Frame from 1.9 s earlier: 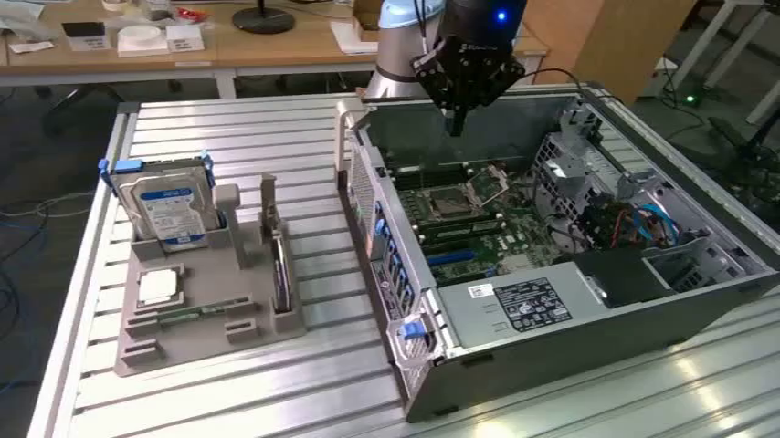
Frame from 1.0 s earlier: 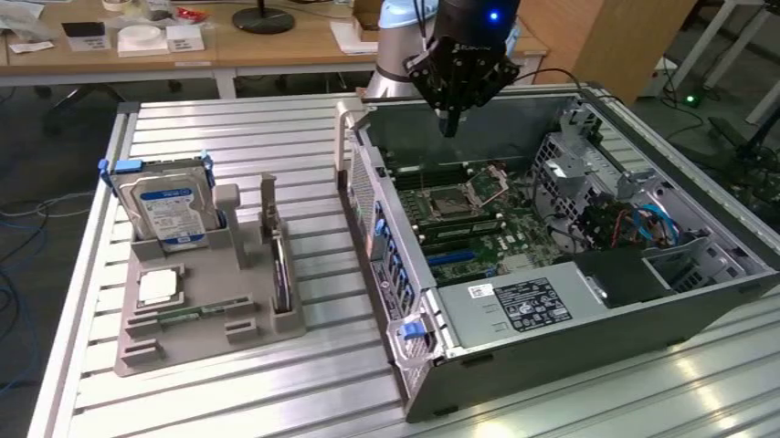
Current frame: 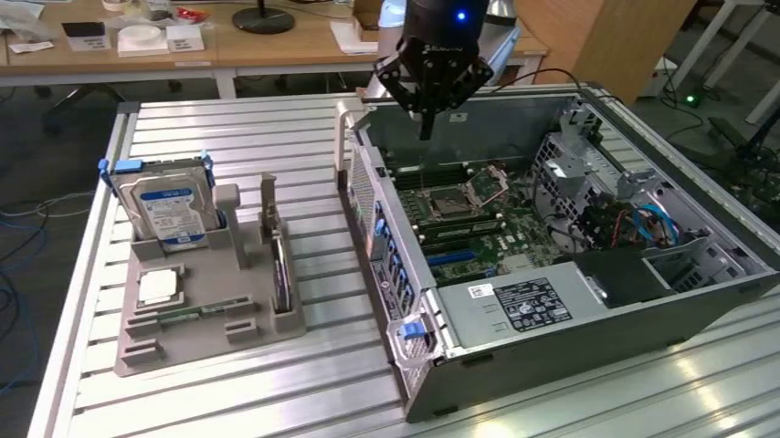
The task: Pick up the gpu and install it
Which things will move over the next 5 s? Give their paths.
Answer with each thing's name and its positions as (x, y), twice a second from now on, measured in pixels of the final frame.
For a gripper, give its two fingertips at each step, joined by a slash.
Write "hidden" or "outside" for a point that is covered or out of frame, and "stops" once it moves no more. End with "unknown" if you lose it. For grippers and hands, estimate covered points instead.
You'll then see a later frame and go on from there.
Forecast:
gripper: (420, 136)/(419, 136) (407, 137)/(406, 137) (394, 139)/(393, 139) (379, 141)/(378, 141) (366, 143)/(365, 143) (360, 146)/(359, 146) (357, 149)/(356, 149) (352, 150)/(352, 150) (343, 152)/(343, 152) (326, 155)/(326, 155) (313, 158)/(312, 158)

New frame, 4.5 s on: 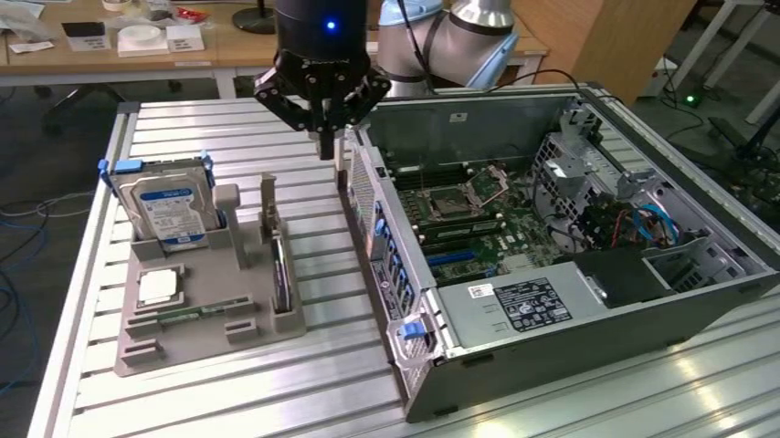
gripper: (326, 155)/(326, 155) (313, 158)/(312, 158) (299, 162)/(298, 162) (283, 166)/(282, 166) (266, 170)/(265, 170) (256, 171)/(256, 171) (256, 171)/(256, 171) (256, 171)/(256, 171) (256, 171)/(256, 171) (264, 171)/(248, 173) (273, 169)/(238, 173)

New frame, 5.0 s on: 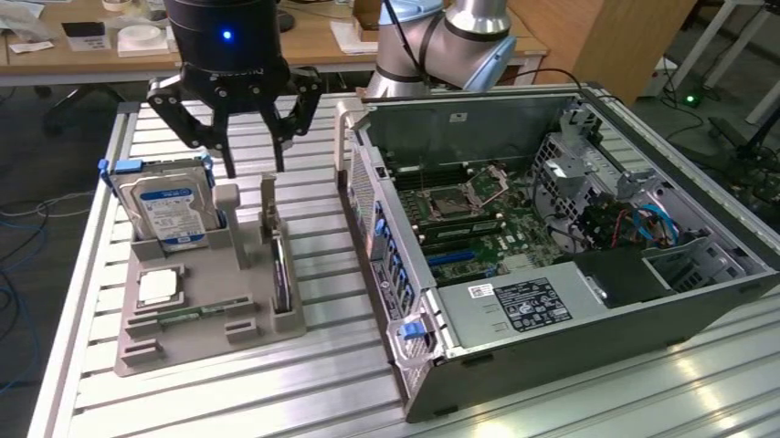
gripper: (273, 169)/(238, 173) (280, 164)/(229, 170) (282, 169)/(228, 176) (283, 176)/(230, 183) (284, 182)/(231, 189) (285, 188)/(232, 196) (286, 194)/(234, 202) (287, 200)/(235, 207) (287, 206)/(237, 213) (288, 212)/(238, 219) (289, 217)/(240, 224)

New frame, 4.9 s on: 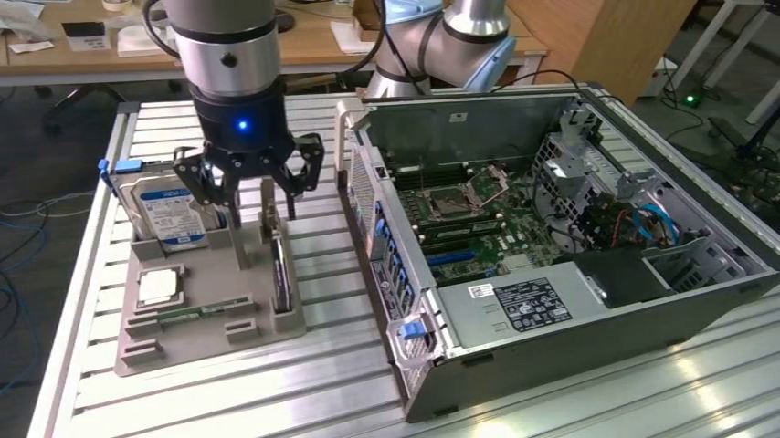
gripper: (289, 216)/(239, 223) (291, 221)/(242, 228) (292, 227)/(244, 233) (293, 231)/(246, 238) (294, 236)/(247, 243) (295, 241)/(249, 248) (296, 243)/(251, 250) (298, 247)/(253, 254) (299, 251)/(255, 258) (299, 255)/(256, 263) (299, 260)/(257, 267)

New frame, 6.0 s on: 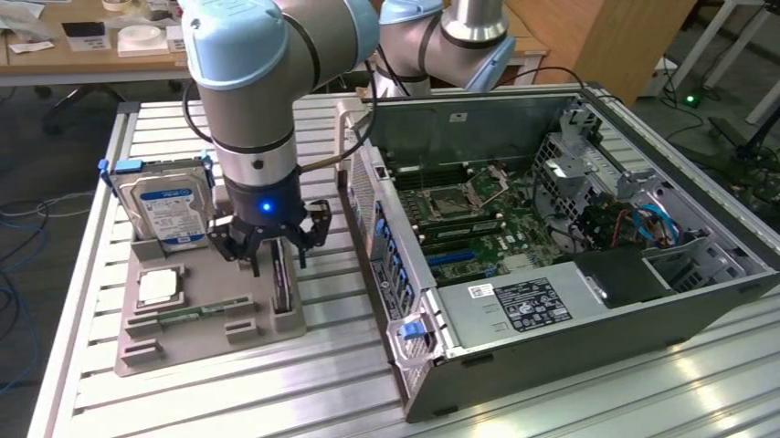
graphics card with metal bracket: (278, 257) (278, 257) (279, 257) (279, 257) (279, 255) (278, 253) (276, 244) (274, 234) (272, 225) (270, 216) (268, 207)
gripper: (300, 265)/(258, 272) (297, 267)/(261, 273) (291, 269)/(268, 273) (287, 270)/(272, 272) (287, 270)/(272, 272) (286, 264)/(271, 266) (284, 254)/(270, 257) (283, 243)/(268, 245) (282, 231)/(266, 233) (280, 218)/(264, 221) (274, 215)/(258, 217)

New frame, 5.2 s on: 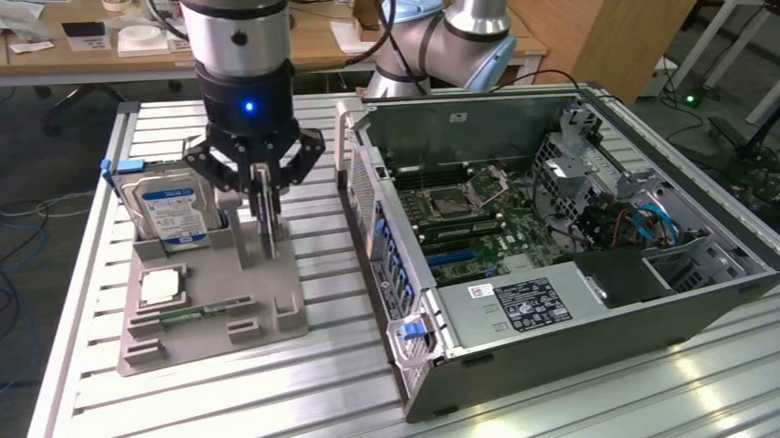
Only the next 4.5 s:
graphics card with metal bracket: (267, 203) (264, 189) (261, 175) (257, 156) (255, 141) (256, 131) (267, 130) (282, 128) (298, 127) (311, 127)
gripper: (274, 210)/(257, 212) (272, 195)/(254, 197) (270, 180)/(251, 181) (268, 163)/(248, 165) (265, 145)/(245, 147) (265, 140)/(245, 141) (274, 139)/(255, 140) (289, 138)/(270, 139) (303, 137)/(284, 138) (318, 137)/(299, 138)

